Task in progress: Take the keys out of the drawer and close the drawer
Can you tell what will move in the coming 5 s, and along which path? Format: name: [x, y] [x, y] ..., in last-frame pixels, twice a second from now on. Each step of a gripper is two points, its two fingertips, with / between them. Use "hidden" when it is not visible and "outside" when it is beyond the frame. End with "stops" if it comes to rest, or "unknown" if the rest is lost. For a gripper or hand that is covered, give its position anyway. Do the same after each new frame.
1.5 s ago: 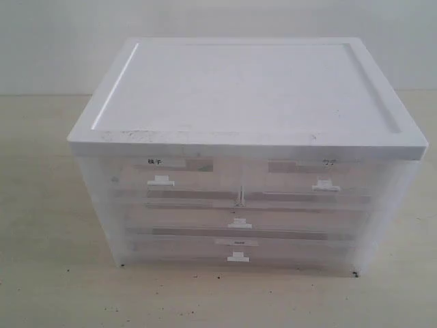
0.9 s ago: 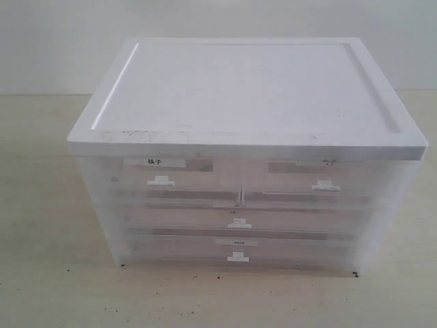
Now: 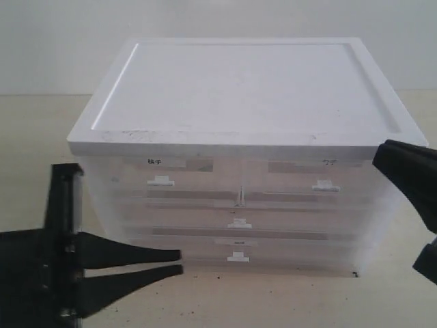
wide translucent plastic drawer: [240, 217] [240, 217] [240, 217] [241, 222] [241, 227] [242, 230] [242, 230] [242, 230] [242, 231] [243, 241] [244, 254]
robot's left gripper: [174, 254]/[175, 260] [251, 234]/[252, 260] [250, 225]/[249, 246] [245, 221]/[244, 233] [247, 232]/[246, 235] [250, 280]/[250, 284] [250, 203]/[262, 246] [233, 203]/[243, 244] [238, 227]/[239, 234] [239, 251]/[240, 259] [235, 278]/[235, 286]
robot's right gripper: [379, 149]/[379, 149] [367, 158]/[367, 158] stops

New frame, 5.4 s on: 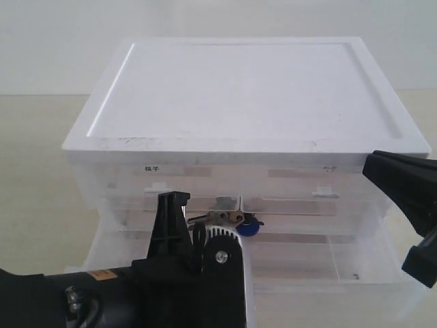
bunch of keys with blue fob: [227, 219] [230, 229] [232, 236] [232, 236] [232, 236] [232, 236] [229, 253] [227, 258] [228, 258] [228, 257] [239, 256]
wide translucent plastic drawer: [244, 264] [248, 272] [250, 277] [250, 276] [250, 275] [250, 275] [242, 285] [240, 288] stops
white plastic drawer cabinet: [244, 156] [243, 158] [242, 159] [242, 159] [242, 159] [242, 159] [237, 162] stops
robot's left gripper: [238, 292]/[239, 300] [244, 310]/[244, 318] [241, 248]/[263, 313] [268, 244]/[296, 307] [263, 285]/outside [266, 314]/[268, 322] outside [262, 317]/outside [238, 245]/[273, 307] [223, 232]/[260, 272] [228, 248]/[259, 281]

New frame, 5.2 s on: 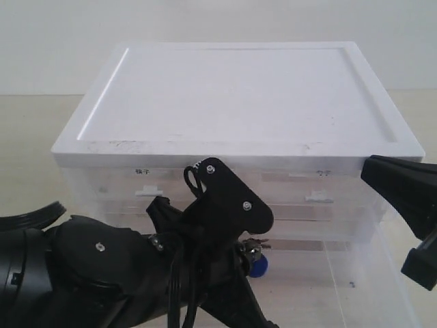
bunch of keys with blue fob: [244, 255] [254, 239] hidden hidden hidden [251, 318] hidden hidden [243, 277] [241, 267] [237, 256]
wide translucent plastic drawer: [239, 288] [239, 288] [238, 288] [238, 288] [238, 288] [234, 272] [232, 266] [234, 253] [236, 237] [233, 228] [229, 220]
robot's left gripper: [240, 258]/[248, 267] [254, 235]/[258, 240] [338, 307]/[343, 318] outside outside [243, 318]/[245, 325] outside [233, 306]/[235, 312] [241, 254]/[243, 260] [251, 274]/[253, 281] [229, 240]/[231, 246]

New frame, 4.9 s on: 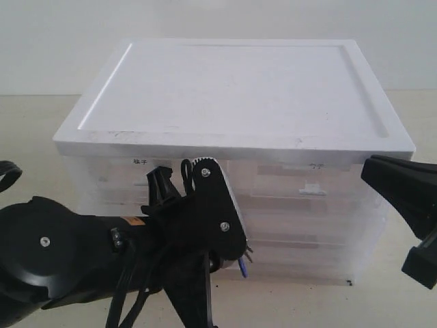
bunch of keys with blue fob: [236, 256] [239, 256] [240, 277] [234, 304] [231, 304] [231, 304] [231, 304] [231, 304] [231, 304] [230, 301] [229, 298]
robot's left gripper: [229, 241]/[231, 246] [237, 235]/[239, 240] [242, 267]/[244, 273] [231, 249]/[243, 281] [229, 321]/outside [244, 303]/[246, 309] [125, 214]/[127, 220] outside outside [232, 320]/[234, 324] [223, 305]/[225, 308]

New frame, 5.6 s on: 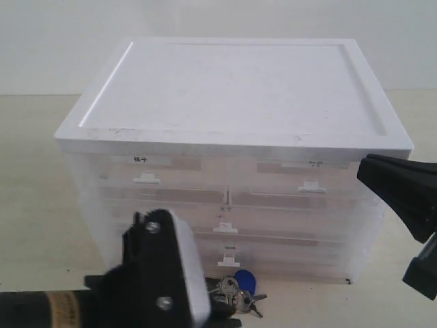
robot's left gripper: [233, 322]/[234, 327] [77, 216]/[79, 224] outside outside outside outside outside outside outside outside outside
robot's right gripper: [361, 164]/[361, 164] [360, 164]/[360, 164] outside outside stops

